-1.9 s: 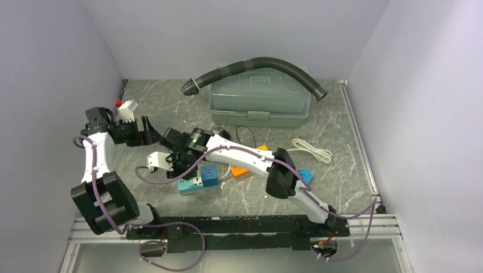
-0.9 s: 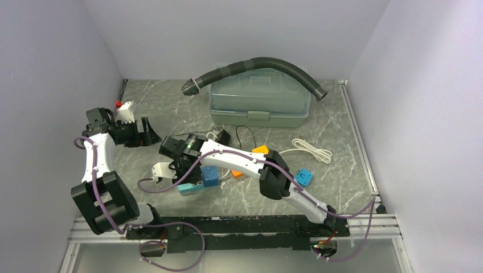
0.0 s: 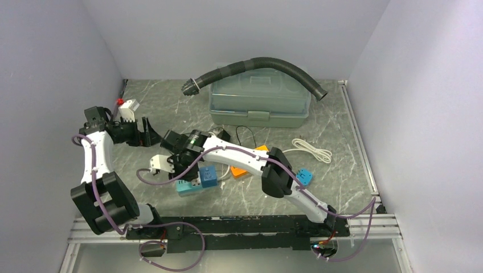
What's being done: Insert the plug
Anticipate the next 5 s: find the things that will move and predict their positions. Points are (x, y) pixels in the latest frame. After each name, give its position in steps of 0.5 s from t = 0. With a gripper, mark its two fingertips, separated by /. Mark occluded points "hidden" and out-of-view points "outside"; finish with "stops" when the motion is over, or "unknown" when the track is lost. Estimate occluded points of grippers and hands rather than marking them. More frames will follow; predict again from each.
pink cube plug: hidden hidden (181, 162) (184, 162) (187, 147) (180, 151) (180, 151) (180, 151) (180, 150) (181, 150) (192, 157)
robot's left gripper: (148, 137)/(163, 139) (164, 140)/(169, 149) (174, 149)/(177, 160) (174, 150)/(179, 165) (174, 141)/(179, 159) (176, 144)/(181, 162) (179, 153)/(180, 157) (179, 152)/(180, 156) (180, 151)/(181, 155) (180, 150)/(181, 156) (167, 136)/(177, 149)
robot's right gripper: (190, 180)/(188, 174) (181, 163)/(181, 156) (179, 164)/(179, 158) (183, 167)/(183, 162) (187, 148)/(187, 142) (178, 153)/(177, 148) (177, 155)/(176, 150) (186, 156)/(185, 148) (181, 152)/(180, 146) (180, 151)/(180, 147) (192, 159)/(192, 155)

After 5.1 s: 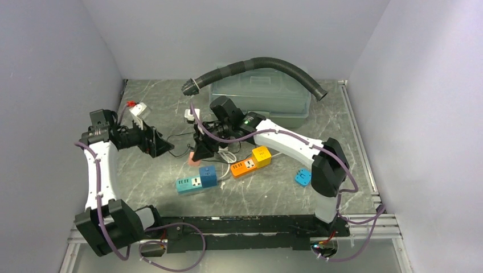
pink cube plug: (194, 158) (181, 171) hidden (195, 180) (195, 181) (195, 181) (195, 181) (195, 181) hidden hidden (195, 181)
robot's left gripper: (163, 135)/(174, 146) (151, 139)/(166, 140) (150, 140)/(166, 141) (149, 141)/(165, 141) stops
robot's right gripper: (193, 159)/(193, 155) (181, 173)/(181, 168) (187, 177)/(187, 171) (191, 181)/(191, 176) (191, 182)/(191, 177) (192, 182)/(191, 177) (192, 184)/(192, 178) (193, 185)/(192, 180) (193, 185)/(192, 180) (193, 184)/(192, 179) (194, 186)/(193, 174)

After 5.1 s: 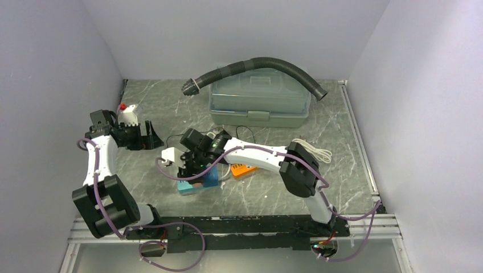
robot's left gripper: (146, 144)/(163, 143) (145, 143)/(162, 143) (143, 143)/(160, 142) (141, 143)/(158, 142) (140, 143)/(157, 141) (137, 142)/(155, 141) (135, 142)/(153, 140) (134, 140)/(151, 138) stops
robot's right gripper: (191, 183)/(190, 171) (188, 174)/(188, 174) (196, 176)/(196, 176) (195, 177)/(195, 177) (196, 178)/(196, 178) (196, 180)/(196, 180) (195, 185)/(195, 185) (192, 180)/(192, 171) (202, 137)/(210, 125) (220, 137)/(232, 126) (217, 142)/(228, 132)

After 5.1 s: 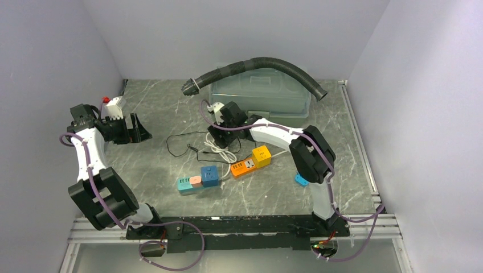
black power adapter: (223, 138) (222, 137) (221, 135) hidden hidden hidden (208, 124) (194, 131) (188, 148) (184, 158) (182, 158)
robot's left gripper: (135, 137)/(151, 136) (134, 137)/(151, 136) (135, 137)/(151, 136) (135, 136)/(151, 136) (134, 137)/(151, 136) (135, 136)/(151, 136) (137, 119)/(152, 128) (150, 108)/(163, 133) (176, 137)/(181, 161) (176, 144)/(181, 168) (180, 155)/(180, 161)
robot's right gripper: (217, 144)/(228, 135) (222, 143)/(225, 141) (221, 135)/(231, 127) (217, 143)/(227, 136) (215, 138)/(224, 133) (218, 136)/(220, 135) (212, 120)/(216, 115) (200, 136)/(201, 130) (196, 156)/(196, 150) (192, 160)/(191, 154) (188, 158)/(187, 151)

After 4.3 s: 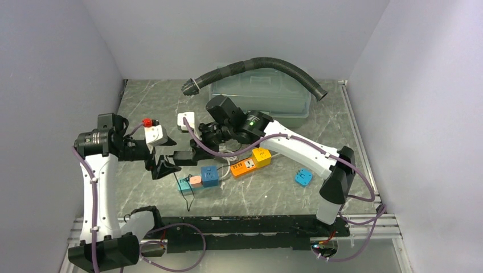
black power adapter: (184, 158) (183, 158) (182, 157) (184, 137) (185, 115) (186, 123) (187, 136) (188, 145) (188, 148) (185, 147) (182, 148)
robot's left gripper: (176, 144)/(181, 168) (178, 149)/(180, 163) (180, 154)/(181, 162) (181, 130)/(183, 138) (180, 115)/(182, 122) (179, 117)/(182, 126) (181, 128)/(184, 148) (184, 143)/(186, 155) (185, 148)/(187, 162) (186, 152)/(187, 160) (186, 150)/(188, 164)
robot's right gripper: (193, 158)/(192, 152) (189, 159)/(188, 153) (188, 158)/(188, 147) (202, 146)/(204, 122) (191, 135)/(188, 113) (182, 123)/(181, 115) (181, 132)/(181, 124) (185, 154)/(185, 146) (185, 150)/(185, 142) (182, 152)/(183, 144) (179, 153)/(179, 145)

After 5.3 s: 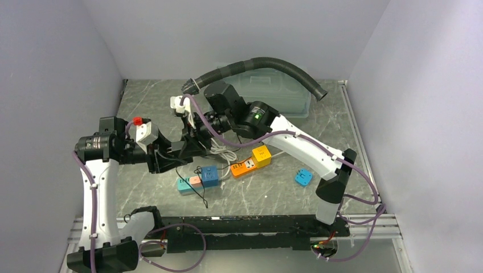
black power adapter: (181, 150) (180, 147) (179, 144) (179, 142) (179, 142) (199, 138) (229, 133) (248, 153) (253, 164) stops
robot's left gripper: (186, 152)/(187, 161) (187, 149)/(187, 158) (186, 145)/(187, 154) (187, 144)/(187, 153) (187, 144)/(187, 152) (184, 133)/(188, 156) (169, 123)/(184, 134) (168, 134)/(183, 146) (168, 137)/(183, 150) stops
robot's right gripper: (179, 156)/(179, 148) (187, 158)/(190, 144) (187, 157)/(190, 140) (193, 146)/(195, 124) (180, 144)/(181, 135) (185, 142)/(188, 136) (229, 121)/(234, 116) (245, 157)/(251, 154) (250, 162)/(255, 159) (251, 168)/(256, 165) (250, 166)/(255, 162)

